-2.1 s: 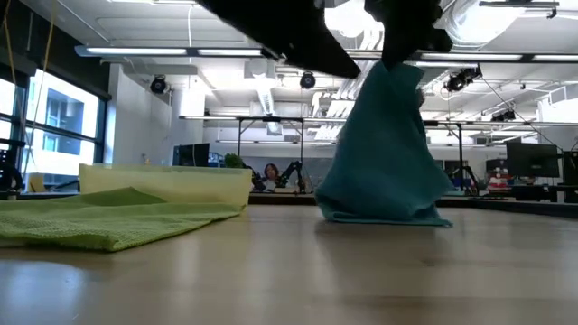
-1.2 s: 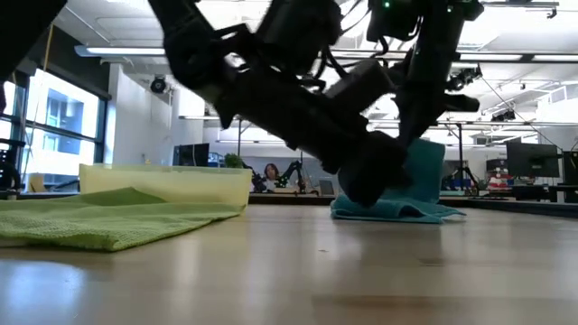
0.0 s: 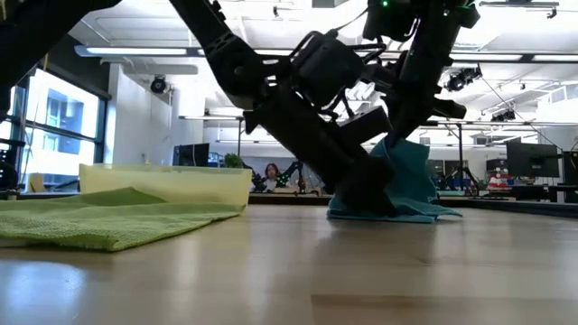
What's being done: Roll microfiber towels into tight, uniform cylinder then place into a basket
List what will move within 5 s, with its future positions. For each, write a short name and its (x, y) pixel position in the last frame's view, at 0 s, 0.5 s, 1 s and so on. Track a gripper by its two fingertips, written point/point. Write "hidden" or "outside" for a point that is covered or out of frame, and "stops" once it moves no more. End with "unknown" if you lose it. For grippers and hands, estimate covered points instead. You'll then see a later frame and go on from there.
teal microfiber towel: (397, 186) (383, 193) (361, 206) (354, 202) (355, 204) (357, 207) (357, 207) (354, 204) (332, 165) (371, 122) (366, 131)
left gripper: (395, 216)/(389, 209) (350, 207)/(355, 203) (305, 202)/(312, 200) (288, 177)/(293, 170) (304, 202)/(312, 188) (321, 227)/(331, 206) (315, 225)/(323, 207) (311, 215)/(316, 208) (310, 77)/(315, 71) (281, 44)/(285, 40) (283, 52)/(288, 48)
right gripper: (388, 147)/(394, 147) (423, 166)/(427, 165) (441, 209)/(448, 210) (439, 209)/(446, 210) (437, 209)/(444, 209) (434, 208)/(442, 209) (433, 207)/(440, 208) (431, 205)/(438, 206) (405, 166)/(411, 168) (390, 58)/(396, 60) (388, 63)/(394, 65)

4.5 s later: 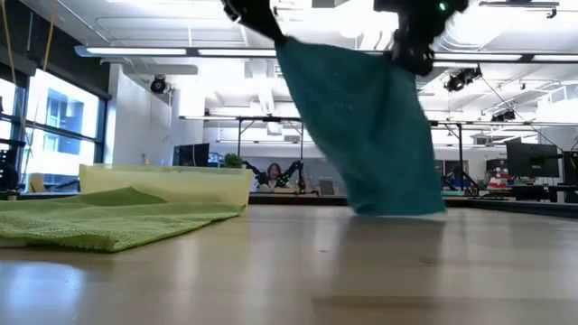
teal microfiber towel: (371, 122) (366, 131) (366, 144) (373, 160) (385, 164) (391, 171) (386, 185) (380, 199) (367, 204) (358, 206) (356, 208)
left gripper: (281, 44)/(285, 40) (283, 52)/(288, 48) (291, 71)/(296, 67) (307, 107)/(313, 102) (295, 114)/(302, 109) (280, 124)/(287, 118) (272, 148)/(279, 143) (264, 171)/(270, 168) (264, 175)/(270, 172) (265, 176)/(271, 173) (262, 179)/(268, 176)
right gripper: (390, 58)/(396, 60) (388, 63)/(394, 65) (402, 82)/(407, 84) (438, 123)/(443, 125) (483, 128)/(490, 130) (498, 134)/(505, 137) (461, 156)/(468, 158) (425, 177)/(431, 179) (404, 187)/(409, 189) (394, 192)/(399, 194) (397, 192)/(404, 195)

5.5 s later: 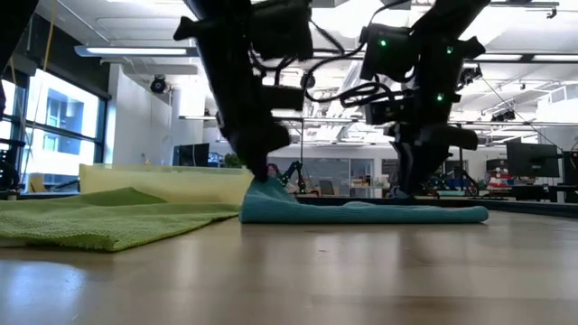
teal microfiber towel: (354, 209) (356, 211) (358, 212) (357, 212) (356, 213) (354, 214) (347, 216) (362, 218) (385, 220) (403, 221) (411, 220)
left gripper: (260, 182)/(266, 180) (261, 186)/(266, 183) (269, 192)/(272, 189) (282, 202)/(287, 198) (269, 211)/(272, 206) (275, 209)/(279, 205) (269, 212)/(277, 208) (284, 208)/(292, 204) (308, 201)/(314, 196) (323, 203)/(329, 198) (319, 220)/(326, 215)
right gripper: (400, 192)/(409, 196) (422, 196)/(428, 201) (439, 199)/(444, 203) (443, 199)/(450, 202) (439, 200)/(449, 198) (438, 206)/(447, 206) (431, 212)/(440, 212) (428, 206)/(436, 207) (427, 198)/(435, 200) (429, 200)/(436, 203) (432, 214)/(440, 217)

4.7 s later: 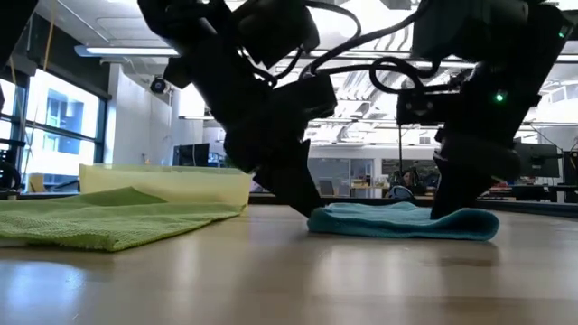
teal microfiber towel: (404, 222) (415, 218) (423, 219) (424, 220) (426, 221) (428, 222) (430, 223) (435, 225) stops
left gripper: (315, 218)/(322, 213) (322, 220)/(328, 216) (373, 176)/(381, 165) (382, 196)/(390, 186) (392, 216)/(398, 207) (401, 237)/(406, 227) (400, 238)/(406, 229) (402, 242)/(408, 233) (398, 245)/(405, 236) (393, 248)/(400, 239) (392, 248)/(399, 239)
right gripper: (433, 218)/(441, 220) (431, 212)/(439, 215) (491, 166)/(508, 166) (500, 180)/(530, 186) (509, 194)/(552, 206) (518, 208)/(573, 227) (526, 214)/(576, 236) (545, 222)/(576, 242) (546, 224)/(576, 246) (542, 223)/(576, 249) (523, 219)/(571, 246)

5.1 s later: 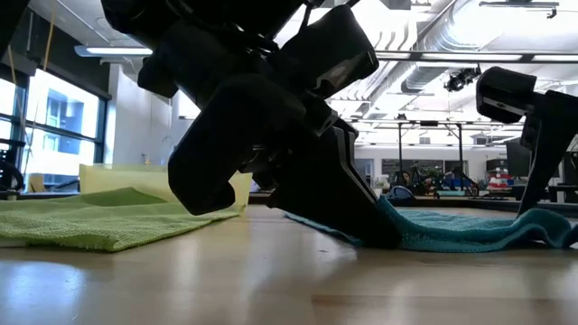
teal microfiber towel: (437, 228) (426, 225) (422, 217) (417, 208) (410, 207) (400, 211) (393, 214) (390, 217) (388, 218) stops
left gripper: (392, 248)/(399, 239) (372, 239)/(380, 230) (374, 215)/(382, 205) (376, 190)/(384, 181) (362, 187)/(370, 178) (338, 198)/(345, 190) (322, 207)/(330, 200) (319, 210)/(326, 203) (319, 212)/(326, 205) (320, 213)/(327, 206) (315, 196)/(324, 187)
right gripper: (518, 218)/(570, 246) (541, 221)/(554, 246) (526, 203)/(538, 221) (512, 185)/(522, 197) (494, 172)/(511, 177) (476, 162)/(503, 159) (486, 135)/(531, 125) (455, 201)/(482, 204) (452, 210)/(488, 220) (450, 211)/(495, 228) (453, 214)/(490, 243)

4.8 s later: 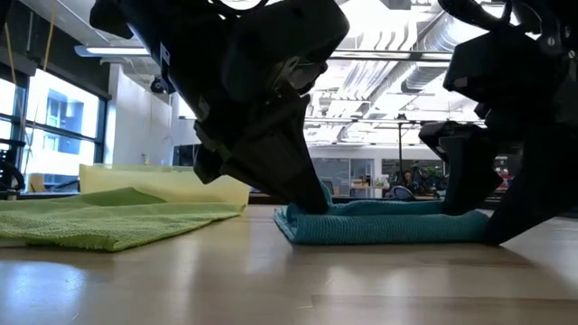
teal microfiber towel: (387, 221) (385, 219) (385, 218) (385, 220) (385, 220) (384, 219) (384, 219) (395, 223) (422, 209) (389, 216) (405, 199)
left gripper: (321, 214)/(328, 207) (306, 169)/(319, 158) (341, 186)/(354, 176) (339, 213)/(356, 206) (329, 199)/(343, 191) (330, 203)/(336, 192) (322, 228)/(321, 213) (335, 235)/(329, 222) (361, 185)/(355, 174) (326, 212)/(323, 201) (356, 163)/(349, 154)
right gripper: (452, 214)/(490, 243) (453, 213)/(490, 243) (453, 213)/(490, 243) (453, 213)/(489, 243) (452, 213)/(489, 243) (454, 214)/(487, 242) (457, 216)/(482, 241) (486, 211)/(504, 234) (530, 208)/(546, 227) (477, 207)/(487, 223) (517, 185)/(529, 199)

